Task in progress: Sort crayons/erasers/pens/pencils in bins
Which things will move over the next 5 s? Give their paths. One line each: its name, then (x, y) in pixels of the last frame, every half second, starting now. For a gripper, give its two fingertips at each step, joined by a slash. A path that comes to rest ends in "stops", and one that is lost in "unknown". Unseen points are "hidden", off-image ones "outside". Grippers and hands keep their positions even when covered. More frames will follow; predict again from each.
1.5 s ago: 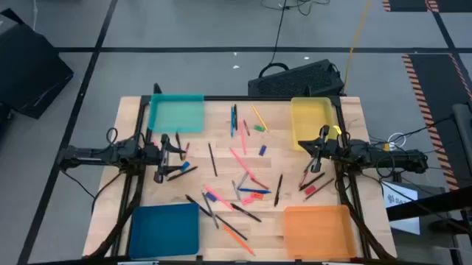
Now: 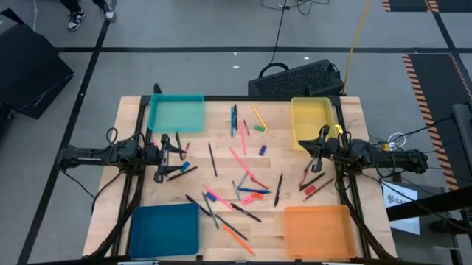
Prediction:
robot's right gripper: (296, 144)/(296, 144) (291, 137)/(291, 137) (253, 121)/(254, 120) (243, 118)/(250, 114) (254, 116)/(261, 113) (260, 124)/(267, 121) (263, 123)/(266, 122) (265, 124)/(266, 124) (263, 121)/(264, 121) (285, 110)/(286, 110) (312, 121)/(313, 121)

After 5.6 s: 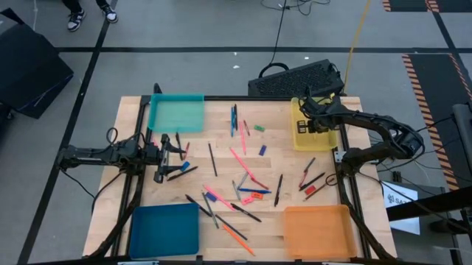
pink pencil: (243, 138) (243, 138) (243, 138) (243, 138) (243, 138) (243, 138) (243, 138) hidden (256, 116) hidden hidden
robot's right gripper: (312, 129)/(316, 128) (293, 122)/(299, 121) (255, 133)/(261, 131) (230, 147)/(236, 144) (238, 139)/(244, 137) (243, 145)/(247, 143) (246, 145)/(247, 145) (247, 142)/(248, 142) (285, 107)/(286, 107) (314, 120)/(315, 120) (312, 129)/(314, 128)

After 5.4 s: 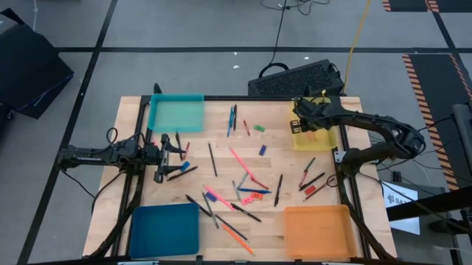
pink pencil: (242, 163) (242, 163) (242, 163) (242, 163) (242, 163) (242, 163) (243, 162) (244, 160) (249, 159) (260, 149) (297, 122)
robot's right gripper: (303, 126)/(308, 125) (269, 128)/(273, 126) (229, 169)/(233, 165) (228, 177)/(233, 170) (229, 161)/(234, 155) (230, 162)/(235, 156) (240, 162)/(243, 155) (249, 164)/(251, 161) (251, 164)/(251, 163) (256, 150)/(256, 149) (301, 122)/(302, 121)

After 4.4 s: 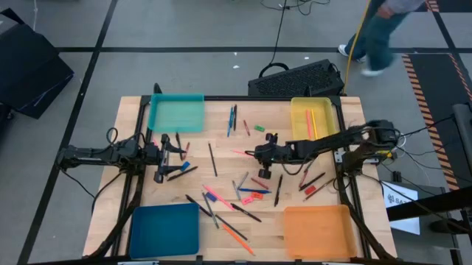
pink pencil: (252, 155) (294, 121) (312, 123) stops
pink pencil: (219, 198) (219, 198) (219, 198) (219, 198) (219, 198) (219, 198) (219, 198) (219, 198) (219, 190) (220, 176) (232, 146)
robot's right gripper: (254, 155)/(254, 154) (291, 124)/(292, 123) (313, 119)/(314, 119) (307, 123)/(312, 122) (278, 129)/(282, 126) (233, 184)/(235, 178) (219, 207)/(220, 199) (221, 203)/(222, 197) (228, 199)/(228, 198) (222, 190)/(222, 189) (237, 147)/(237, 146)

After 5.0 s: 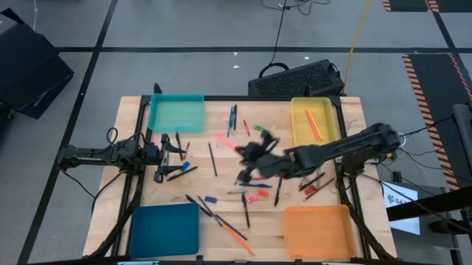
pink pencil: (232, 146) (285, 112) (316, 121) (317, 125) (320, 125) (324, 125) stops
robot's right gripper: (237, 147)/(237, 146) (290, 117)/(290, 116) (311, 125)/(312, 125) (318, 134)/(319, 134) (313, 125)/(314, 125) (310, 125)/(315, 124) (285, 118)/(291, 114) (244, 148)/(248, 141) (217, 176)/(220, 167) (209, 162)/(215, 156) (214, 167)/(218, 163)

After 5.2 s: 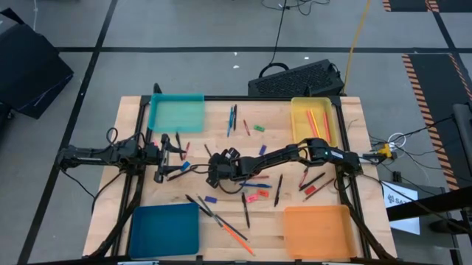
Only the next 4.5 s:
black pencil: (212, 159) (210, 160) hidden hidden (310, 129) stops
robot's right gripper: (217, 167)/(219, 164) (219, 163)/(219, 163) (257, 123)/(257, 122) (312, 123)/(312, 123) (309, 129)/(312, 128) (282, 132)/(286, 128) (247, 185)/(246, 178) (226, 229)/(224, 220) (235, 233)/(235, 224) (240, 234)/(240, 226)

